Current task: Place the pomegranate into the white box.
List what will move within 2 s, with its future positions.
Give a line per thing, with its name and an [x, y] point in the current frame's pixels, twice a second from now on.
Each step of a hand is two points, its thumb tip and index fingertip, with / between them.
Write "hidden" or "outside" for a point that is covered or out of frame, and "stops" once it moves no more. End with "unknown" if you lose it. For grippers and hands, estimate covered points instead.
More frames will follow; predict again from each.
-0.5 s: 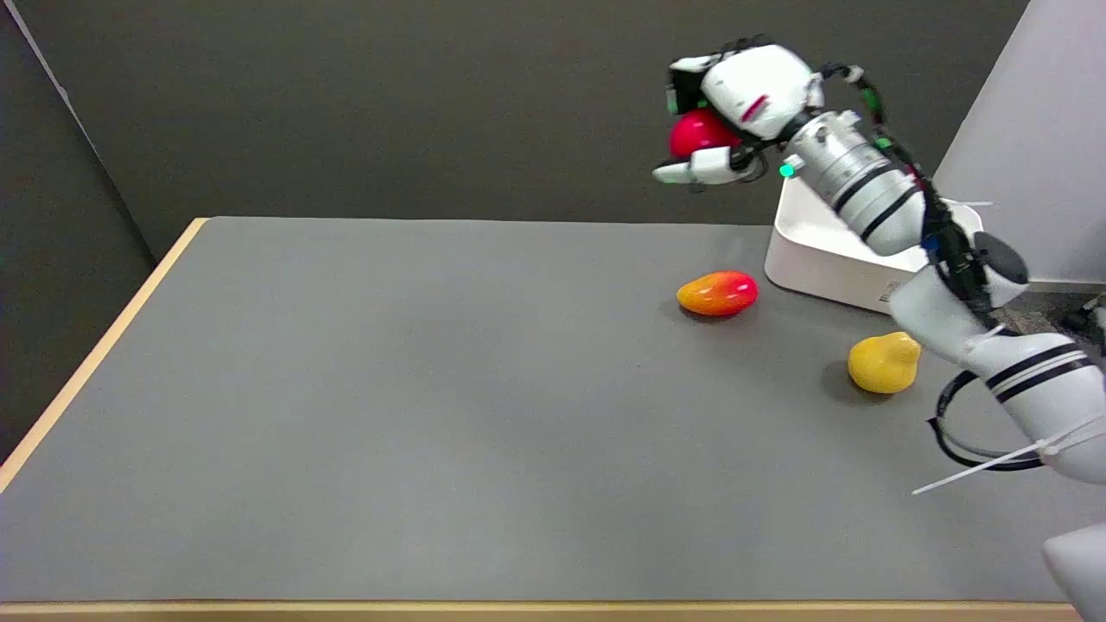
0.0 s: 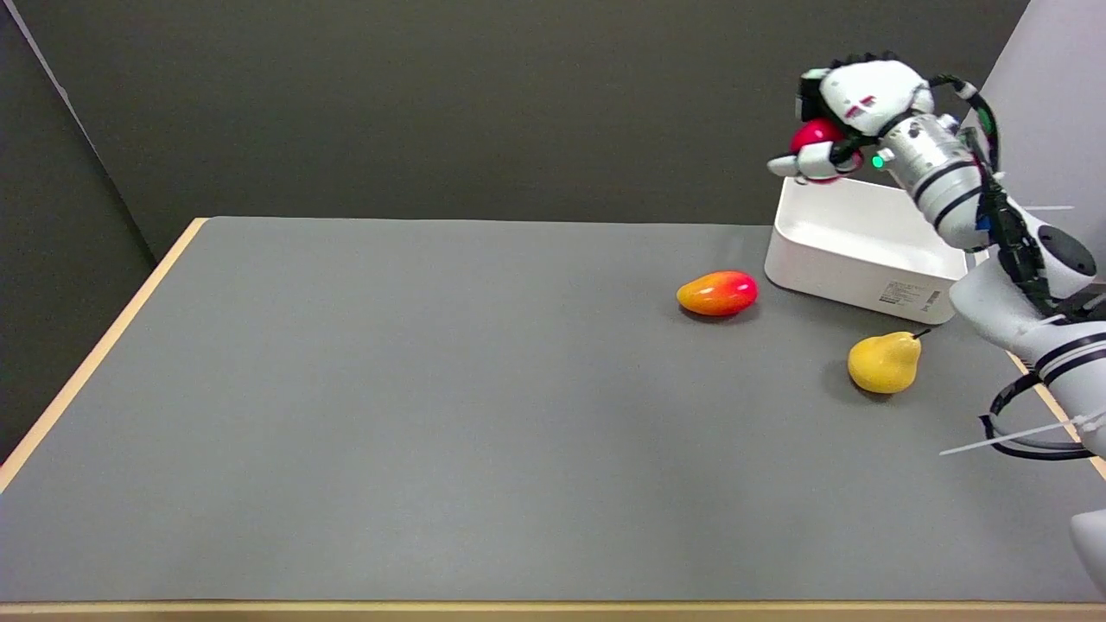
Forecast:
red pomegranate: [824, 150] [877, 196] [879, 216] [846, 218] [814, 221]
white five-fingered robot hand: [771, 166]/[802, 121] [825, 200]/[859, 165] [842, 209]/[873, 171] [833, 199]/[860, 152] [824, 190]/[846, 132]

